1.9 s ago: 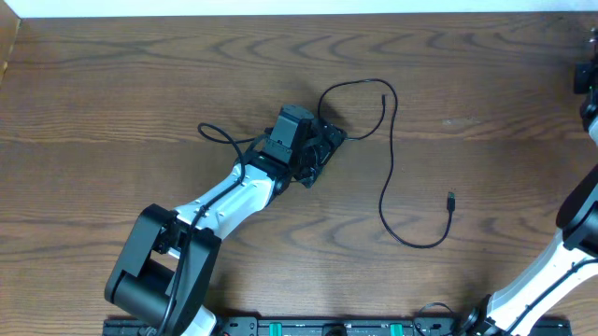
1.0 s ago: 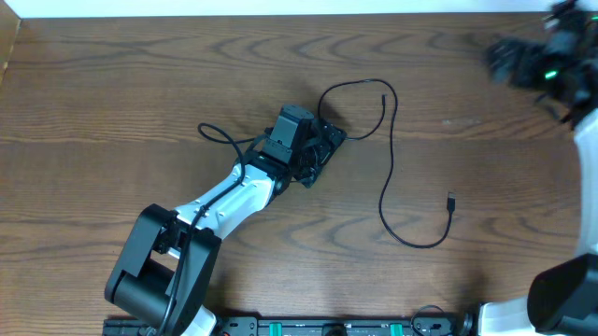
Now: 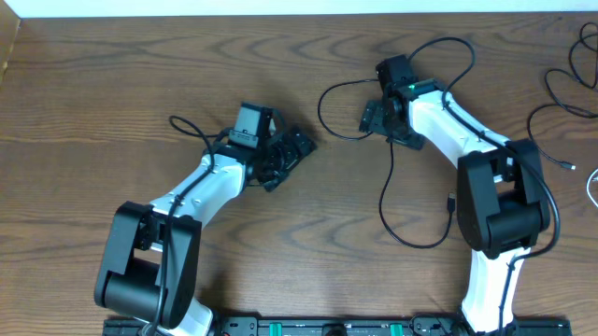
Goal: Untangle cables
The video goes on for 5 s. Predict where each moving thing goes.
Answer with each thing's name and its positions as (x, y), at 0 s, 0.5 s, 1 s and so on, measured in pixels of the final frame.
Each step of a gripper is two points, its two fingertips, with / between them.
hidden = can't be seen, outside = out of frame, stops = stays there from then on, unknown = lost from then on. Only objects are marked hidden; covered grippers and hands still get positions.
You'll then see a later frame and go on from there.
black USB cable: (388, 160) (385, 162) (407, 80) (426, 46) (439, 56) (441, 60) (441, 60) (443, 60) (451, 62) (452, 68) (452, 69)
robot's right gripper: (369, 125)/(404, 139) (383, 131)/(383, 131) outside outside (464, 19)/(488, 17) (387, 55)/(424, 55) (371, 66)/(389, 62) (387, 88)/(387, 88) (419, 52)/(419, 52) (483, 57)/(498, 56) (491, 99)/(526, 119)

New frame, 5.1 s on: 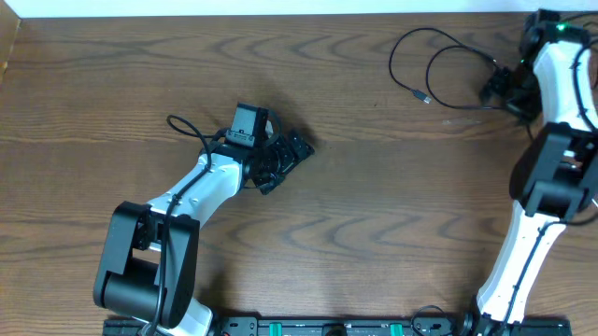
black USB cable: (452, 69) (418, 80) (405, 84) stops
robot's right gripper: (488, 105)/(514, 122) (455, 114)/(455, 114) (466, 79)/(508, 96) outside outside outside outside outside outside outside outside

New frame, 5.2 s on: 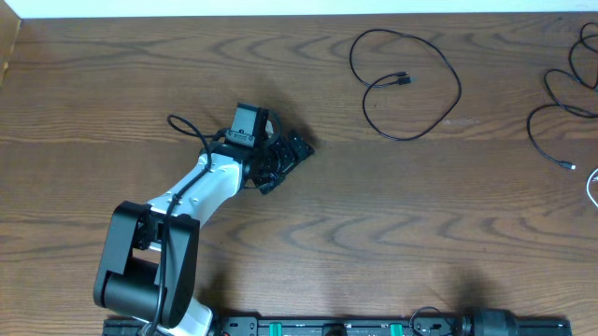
robot's right gripper: outside outside outside (544, 178)/outside (503, 172)/(553, 188) (488, 177)/(535, 193) (480, 181)/(531, 195) (474, 184)/(529, 192) (468, 185)/(524, 190) stops

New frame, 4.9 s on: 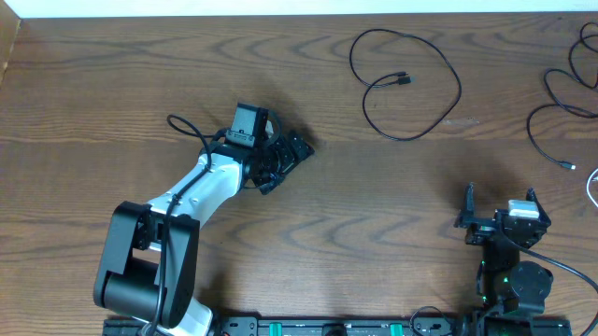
robot's left gripper: (285, 175)/(313, 150) (241, 162)/(276, 137) (166, 190)/(208, 164) (163, 216)/(200, 195) (168, 211)/(204, 194) (169, 197)/(208, 184) (168, 195)/(207, 182) (172, 190)/(219, 186) stops

